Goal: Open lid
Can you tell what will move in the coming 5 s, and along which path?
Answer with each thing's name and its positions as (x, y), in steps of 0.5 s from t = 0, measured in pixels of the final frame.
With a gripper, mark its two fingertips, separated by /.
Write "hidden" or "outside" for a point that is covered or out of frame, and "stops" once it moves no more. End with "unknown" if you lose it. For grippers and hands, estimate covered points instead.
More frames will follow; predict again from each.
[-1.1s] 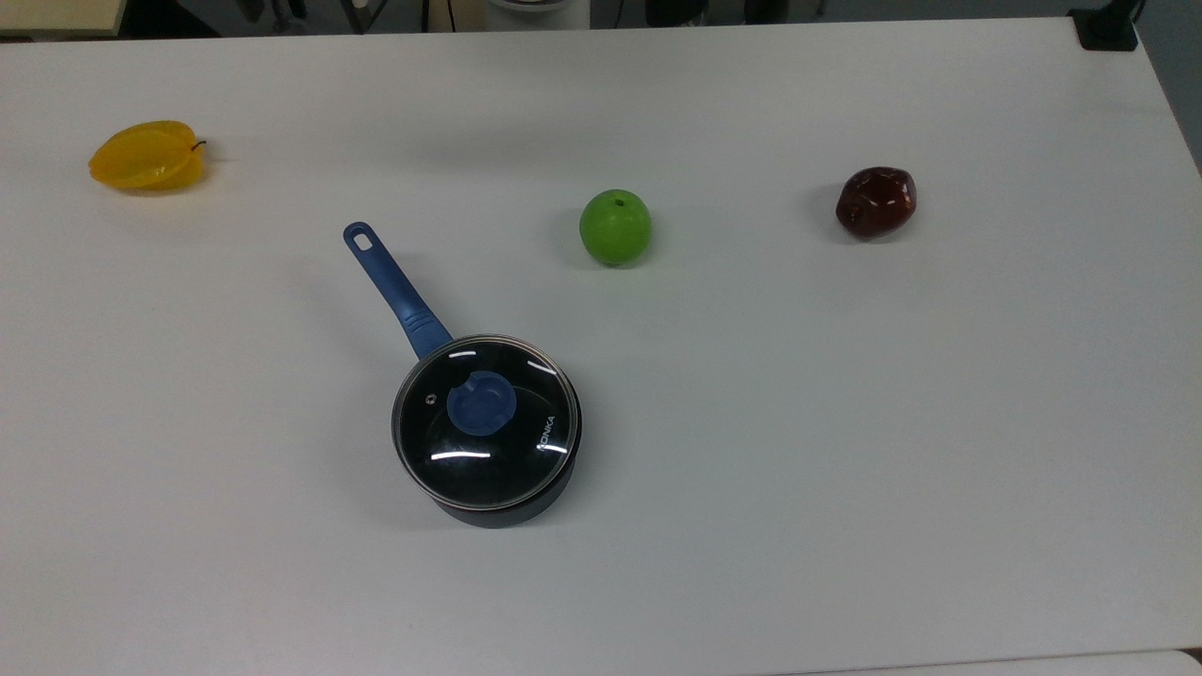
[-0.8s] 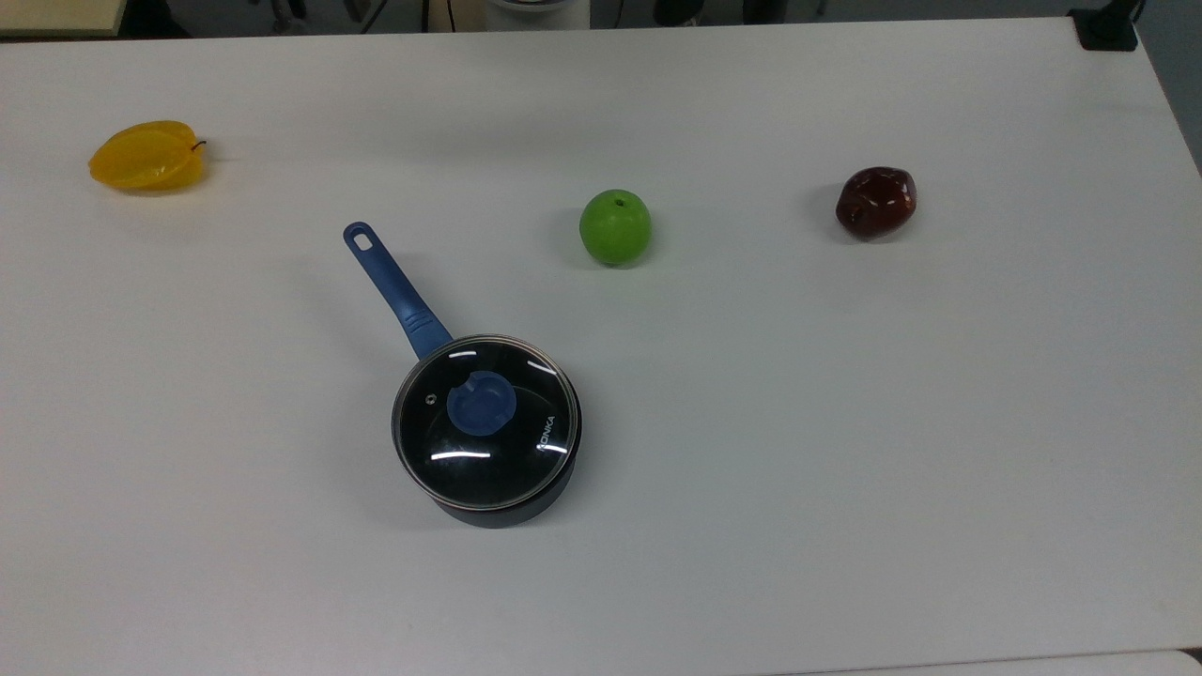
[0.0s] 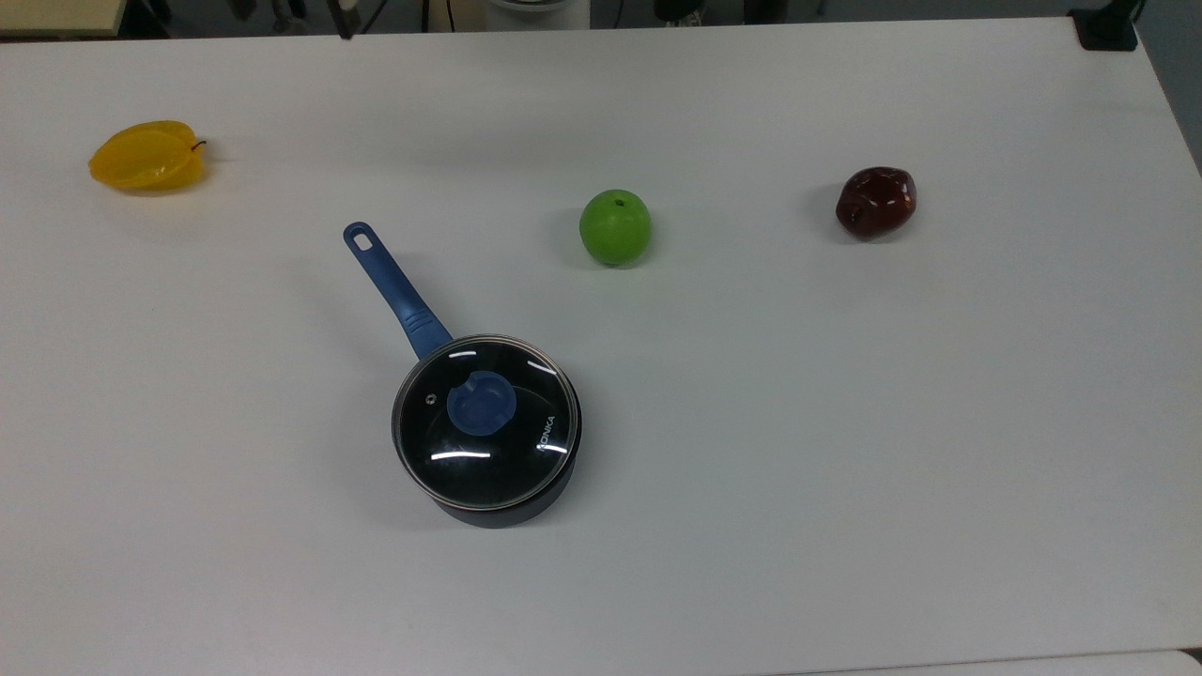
glass lid with blue knob: (486, 422) (486, 422) (486, 422) (486, 422) (486, 422) (486, 422) (485, 422) (479, 419) (434, 397) (288, 353) (194, 354)
gripper: (253, 20)/(348, 37) (355, 178)/(424, 219) (397, 290)/(446, 353) (401, 344)/(451, 410) (423, 362)/(477, 426) (446, 375)/(503, 438) (453, 387)/(500, 438) (457, 396)/(493, 435) (415, 371)/(453, 411) (265, 318)/(293, 357) (149, 330)/(170, 364)

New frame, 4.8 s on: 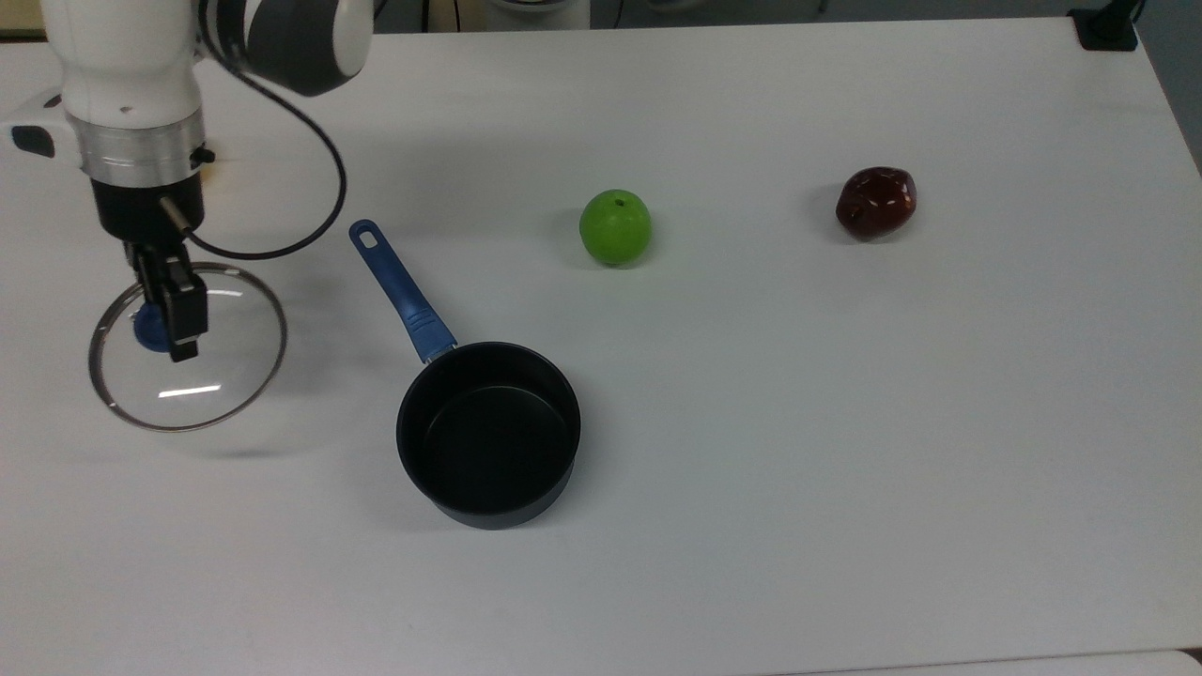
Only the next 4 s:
glass lid with blue knob: (188, 346) (202, 364) (212, 371) (217, 373) stops
gripper: (168, 318)/(190, 354) (178, 344)/(199, 377) (187, 346)/(208, 379) (194, 349)/(214, 381) (195, 348)/(219, 383) (173, 326)/(209, 378) (216, 188)/(278, 239) (330, 39)/(421, 74) outside/(411, 20)

